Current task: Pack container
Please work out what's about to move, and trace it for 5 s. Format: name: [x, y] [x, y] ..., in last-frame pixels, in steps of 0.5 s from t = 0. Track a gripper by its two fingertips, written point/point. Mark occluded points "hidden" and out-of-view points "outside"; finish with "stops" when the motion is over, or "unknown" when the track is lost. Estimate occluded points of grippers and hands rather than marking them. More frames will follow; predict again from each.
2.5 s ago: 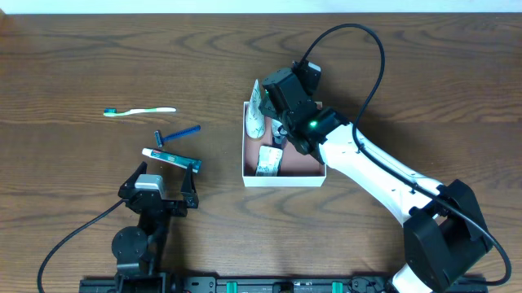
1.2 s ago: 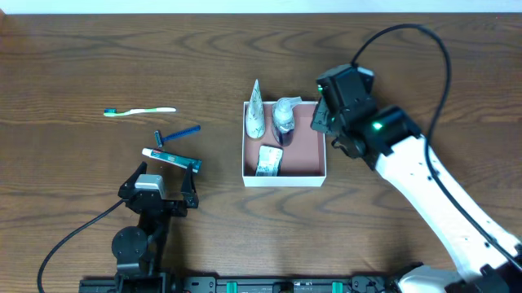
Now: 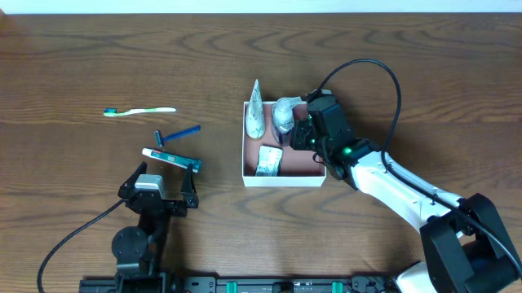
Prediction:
robot's left gripper: [146, 166]/[191, 172] [146, 166]/[191, 172] [146, 166]/[191, 172] [146, 166]/[191, 172] [146, 166]/[191, 172] [146, 166]/[191, 172] [141, 167]/[185, 167] [154, 155]/[193, 146] [182, 164]/[211, 151] [164, 166]/[185, 140] [159, 172]/[178, 150]
robot's right gripper: [297, 126]/[297, 126] [292, 126]/[292, 126] [291, 122]/[291, 122] [314, 126]/[326, 126] [407, 104]/[444, 126] [431, 104]/[462, 133] [430, 106]/[461, 136] [426, 114]/[458, 144] stops

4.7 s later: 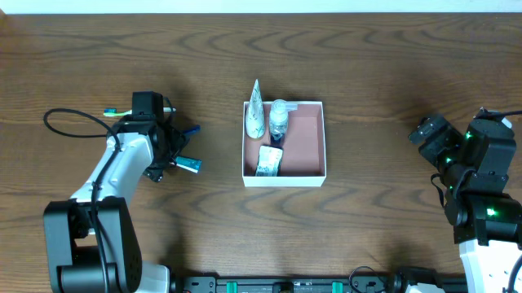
teal toothpaste tube: [172, 160] [172, 160] [167, 171] [168, 153] [214, 147] hidden hidden hidden hidden [303, 152] [303, 152]
robot's left gripper: [159, 166]/[178, 142] [160, 173]/[177, 153] [166, 174]/[170, 170] [163, 158]/[168, 155] [236, 125]/[241, 125] [313, 135]/[318, 136] [314, 146]/[318, 147] [306, 144]/[321, 146] [293, 133]/[309, 137] [152, 98]/[174, 88] [175, 121]/[192, 114]

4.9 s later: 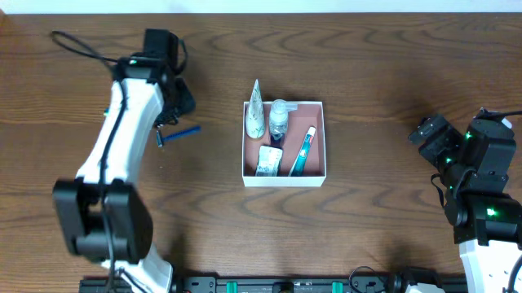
blue disposable razor: [177, 135] [177, 135] [177, 135] [177, 135] [177, 135] [177, 135] [211, 117] [246, 100] [290, 86] hidden hidden
robot's left gripper: [166, 113]/[184, 106] [183, 131]/[199, 122] [185, 134]/[195, 117] [176, 139]/[183, 122] [178, 141]/[184, 124] [181, 140]/[186, 129] [185, 144]/[186, 143] [181, 127]/[182, 127] [299, 107]/[301, 107] [333, 134]/[335, 135] [319, 133]/[321, 133]

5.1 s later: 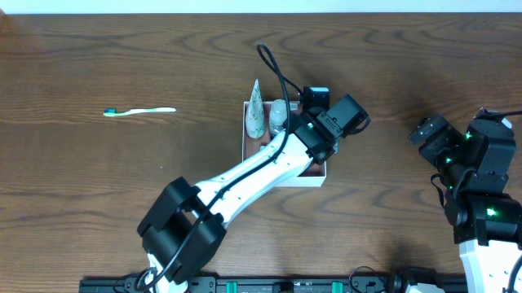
green and white toothbrush: [139, 112] [139, 112] [139, 112] [139, 112] [139, 112] [139, 112] [139, 112] [139, 114] [139, 117] [141, 114] [151, 99]
robot's left gripper: [319, 137]/[320, 137] [319, 142]/[323, 142] [319, 141]/[326, 142] [297, 111]/[311, 113] [137, 70]/[154, 59] [151, 108]/[161, 96] [147, 107]/[155, 95] [150, 114]/[158, 101] [147, 121]/[152, 112] [149, 127]/[150, 127] [160, 117]/[161, 116]

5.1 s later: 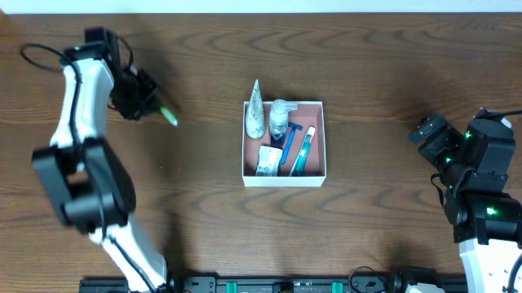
green and white toothbrush: [153, 96] [232, 61] hidden hidden [303, 148] stops
robot's left gripper: [162, 102]/[162, 102] [254, 82]/[255, 82] [318, 133]/[319, 134] [312, 150]/[313, 150] [309, 151]/[314, 152] [314, 137]/[320, 139] [292, 128]/[342, 148] [233, 180]/[279, 205] [217, 149]/[260, 157] [163, 166]/[202, 163] [148, 173]/[185, 168]

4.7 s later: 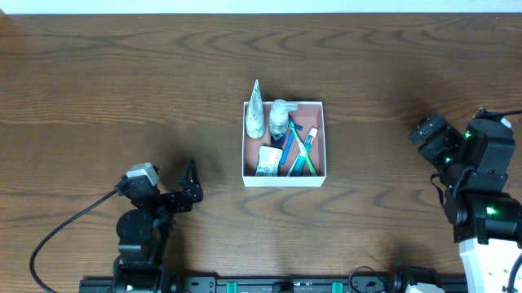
robot's left gripper: [155, 168]/[193, 165] [145, 172]/[182, 168] [141, 170]/[180, 167] stops
robot's right gripper: [425, 118]/[457, 148] [425, 118]/[457, 148] [425, 118]/[457, 148] [425, 118]/[457, 148] [428, 125]/[460, 155] [413, 149]/[444, 168] [395, 161]/[433, 170] [390, 163]/[432, 167] stops

